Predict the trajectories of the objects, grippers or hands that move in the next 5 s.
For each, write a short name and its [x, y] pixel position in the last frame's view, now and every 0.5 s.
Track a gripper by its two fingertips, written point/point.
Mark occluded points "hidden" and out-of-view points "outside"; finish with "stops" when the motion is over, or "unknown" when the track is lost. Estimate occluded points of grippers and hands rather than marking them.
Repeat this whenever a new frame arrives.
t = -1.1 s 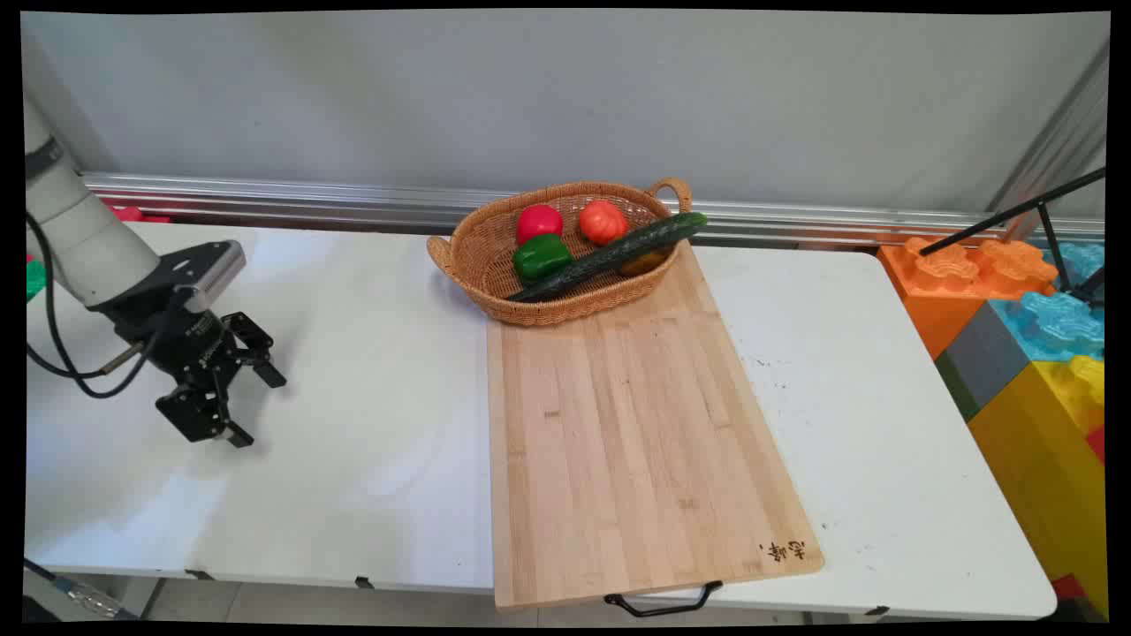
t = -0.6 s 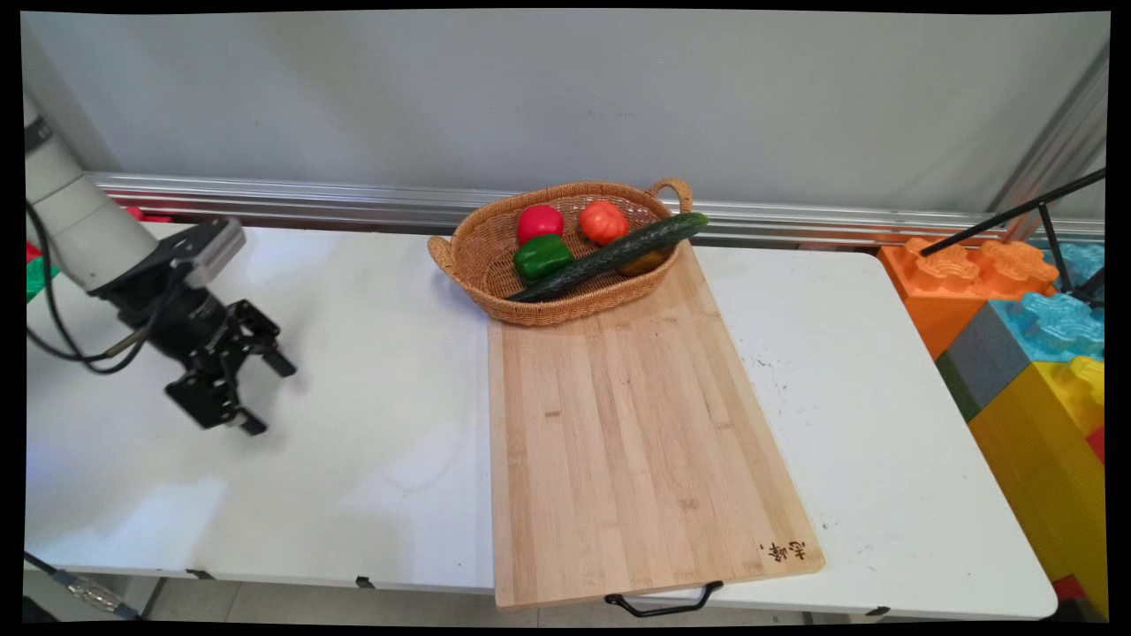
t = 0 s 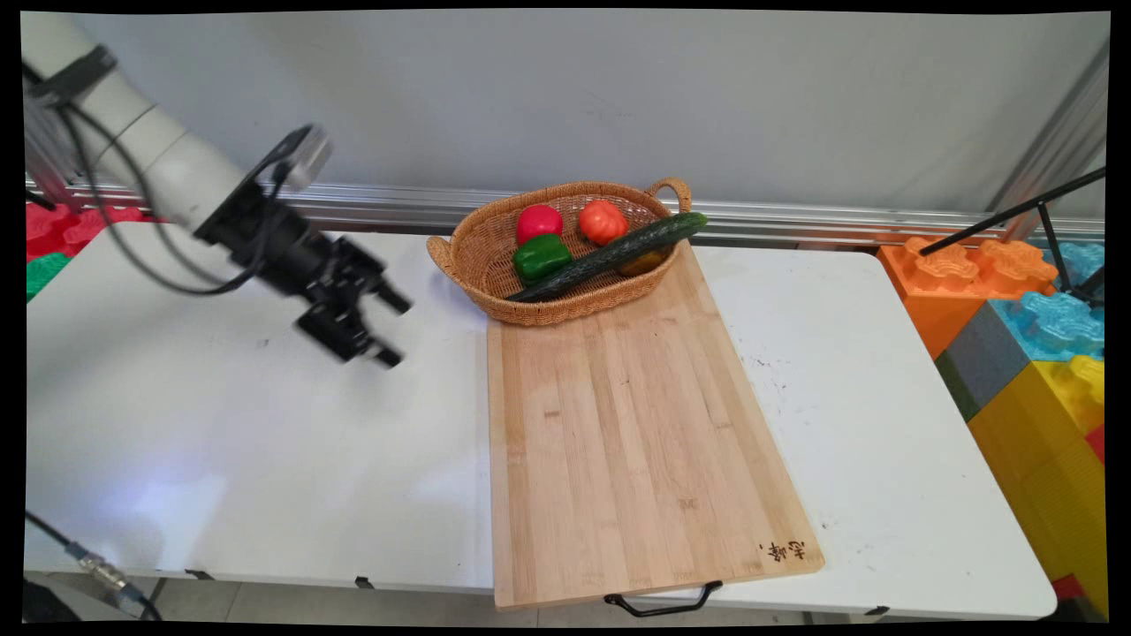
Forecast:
green cucumber: [611, 254] [611, 254] [611, 254] [611, 254] [611, 254] [613, 249] [616, 236] [620, 223] [643, 224] [656, 340] [658, 401]
robot gripper: [396, 362]/[406, 307] [522, 281]/[513, 231] [562, 263]/[551, 216] [585, 265]/[573, 223] [594, 279]/[580, 244] [600, 277]/[586, 247] [606, 261]/[593, 234] [613, 245]/[601, 221] [633, 248]/[623, 220] [649, 366]/[640, 333] [649, 426]/[640, 391]

